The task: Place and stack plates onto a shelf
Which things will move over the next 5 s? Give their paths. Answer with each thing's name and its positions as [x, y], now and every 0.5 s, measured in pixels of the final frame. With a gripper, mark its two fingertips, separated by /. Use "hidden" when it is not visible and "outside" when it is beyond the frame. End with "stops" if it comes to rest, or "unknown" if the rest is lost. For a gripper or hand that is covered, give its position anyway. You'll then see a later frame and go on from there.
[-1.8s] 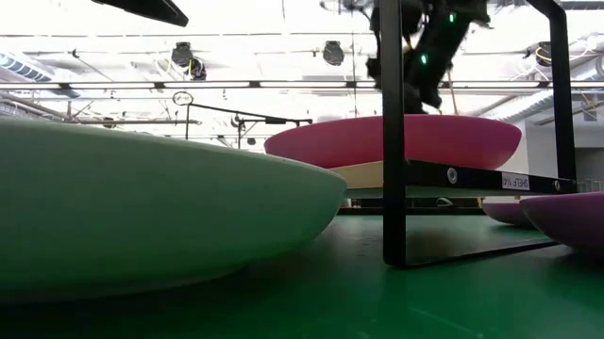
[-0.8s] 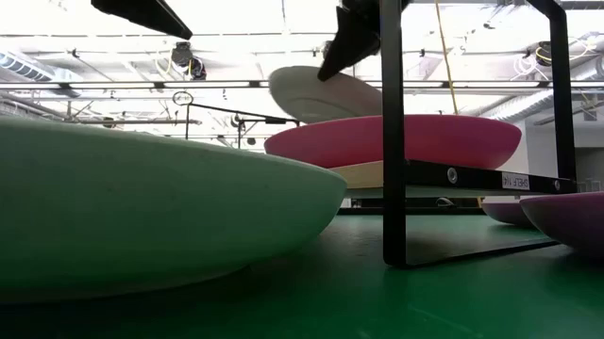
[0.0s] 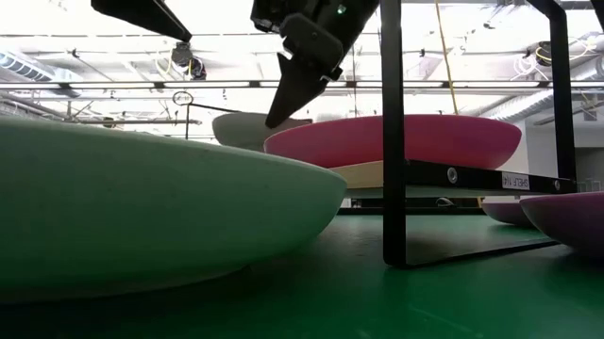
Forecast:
white plate: [267, 135] [265, 133] [263, 136] [256, 144] hidden hidden hidden hidden hidden hidden hidden
robot's right gripper: [282, 117]/[282, 117] [280, 117]/[281, 117] [275, 114]/[275, 114] [275, 119]/[276, 119] [288, 106]/[289, 107] [377, 34]/[377, 38] [487, 95]/[485, 97] [528, 140]/[526, 146] [561, 126]/[560, 132] outside outside

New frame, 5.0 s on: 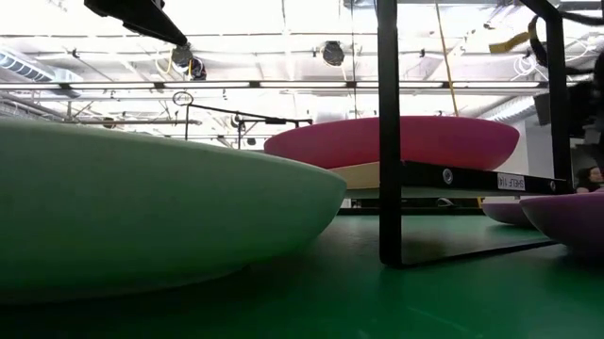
purple plate: [538, 212] [528, 194] [498, 105] [410, 51] [363, 22] [359, 21] [355, 19] [356, 25] [374, 59] [391, 93] [395, 118]
robot's left gripper: [186, 42]/[178, 35] [193, 31]/[184, 25] [203, 12]/[193, 8] outside/[246, 0] [302, 4]/[288, 13] [295, 15]/[291, 17] [294, 10]/[292, 10] [285, 16]/[282, 16] [276, 85]/[272, 87] [294, 100]/[290, 101] [315, 93]/[291, 103]
robot's right gripper: outside [596, 175]/[595, 175] [548, 92]/[548, 92] [471, 40]/[471, 40] [445, 28]/[445, 28] [449, 27]/[448, 27] [439, 4]/[419, 4] outside outside stops

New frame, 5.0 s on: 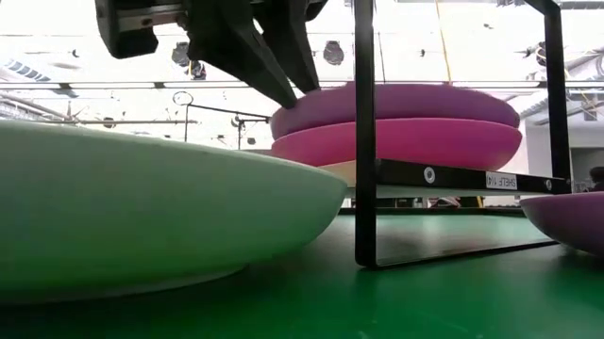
purple plate: [395, 117] [396, 128] stops
robot's left gripper: [314, 93]/[292, 102] [309, 92]/[279, 105] [260, 34]/[239, 38] [188, 61]/[176, 63] [157, 80]/[149, 81] [154, 73]/[145, 72] [120, 62]/[101, 55] [49, 81]/outside outside outside outside

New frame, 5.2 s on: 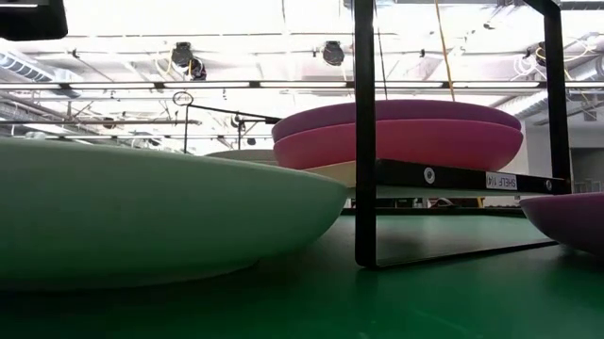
light green plate: [116, 213] [110, 211] [104, 192] [100, 63] [174, 9] [269, 73] [274, 114] [267, 133] [265, 142] [263, 151] [261, 156]
robot's left gripper: outside outside outside outside outside [203, 84]/[202, 85] [225, 113]/[224, 113] [226, 130]/[226, 130] [222, 140]/[220, 141] [236, 133]/[230, 134] [210, 115]/[203, 116]

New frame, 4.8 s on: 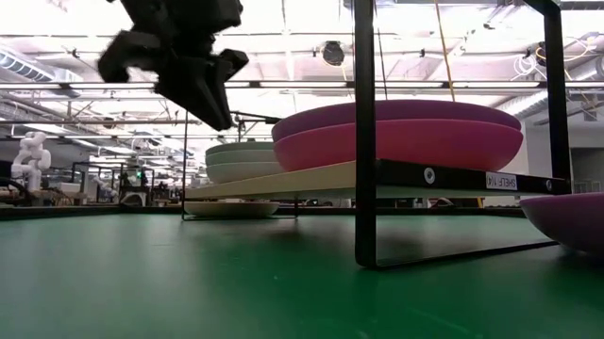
purple plate: [602, 225] [602, 225] [602, 225] [602, 225] [602, 225] [602, 224] [601, 204] [600, 183] [602, 176] [558, 58] hidden
robot's left gripper: [229, 126]/[223, 128] [177, 105]/[168, 104] [163, 106]/[153, 104] stops

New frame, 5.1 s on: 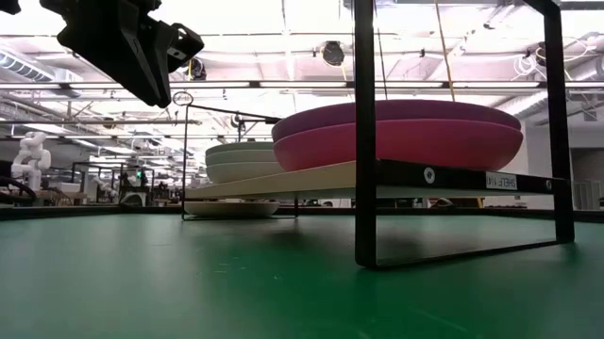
purple plate: hidden hidden hidden [381, 17] [401, 77] [407, 87] [399, 99] [391, 122] stops
robot's left gripper: [166, 104]/[157, 102] [171, 100]/[161, 98] [172, 100]/[162, 97] [171, 100]/[162, 97] [167, 98]/[157, 95] [168, 98]/[159, 95] [168, 98]/[159, 95] [168, 99]/[159, 96] [14, 108]/outside outside outside
robot's right gripper: outside outside outside outside [493, 43]/[493, 43] [506, 53]/[506, 53] [483, 39]/[477, 39] outside outside outside outside

